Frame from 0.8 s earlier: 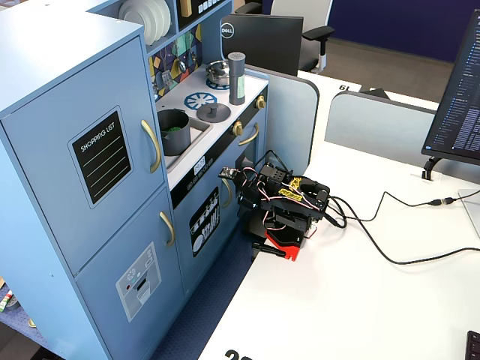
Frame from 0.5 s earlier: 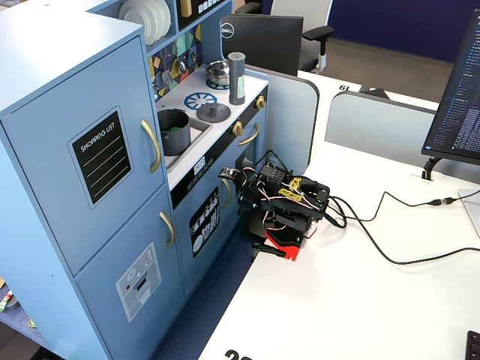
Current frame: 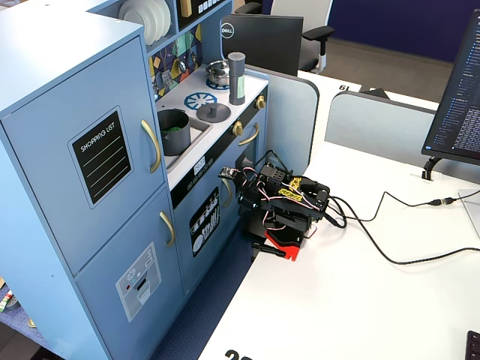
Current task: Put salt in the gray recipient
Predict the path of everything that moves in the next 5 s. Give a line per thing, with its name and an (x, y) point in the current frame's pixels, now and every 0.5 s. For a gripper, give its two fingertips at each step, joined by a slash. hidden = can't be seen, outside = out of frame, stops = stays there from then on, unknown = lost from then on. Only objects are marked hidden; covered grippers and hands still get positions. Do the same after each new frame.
gray salt shaker: (236, 79) (236, 79) (236, 79) (236, 79) (236, 79) (236, 79) (231, 76) (193, 84) (164, 93) (159, 96) (159, 98)
black robot gripper: (239, 214)/(242, 216) (231, 148)/(236, 151) (228, 116)/(242, 118) (224, 93)/(245, 93) (219, 86)/(242, 83) (219, 80)/(240, 77) (219, 73)/(236, 73) (183, 74)/(194, 87) (158, 80)/(161, 101) (155, 84)/(155, 105) (155, 86)/(155, 107)

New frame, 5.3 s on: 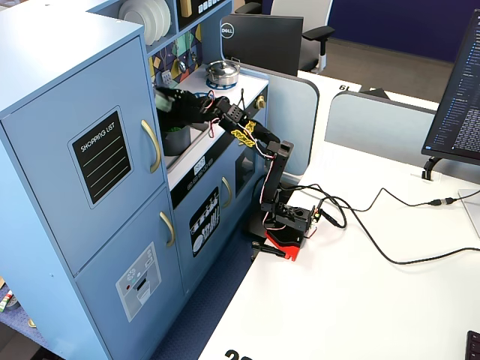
gray salt shaker: (159, 99) (162, 101) (199, 72) (231, 53) (236, 67) (235, 73) (235, 75) stops
black robot gripper: (155, 88)/(155, 108) (158, 89)/(157, 109) (189, 66)/(200, 75) (216, 51)/(235, 51) (224, 66)/(241, 64) (223, 71)/(241, 70) (223, 77)/(242, 75) (223, 82)/(243, 79) (225, 104)/(243, 101) (236, 180)/(240, 183) (239, 214)/(242, 217)

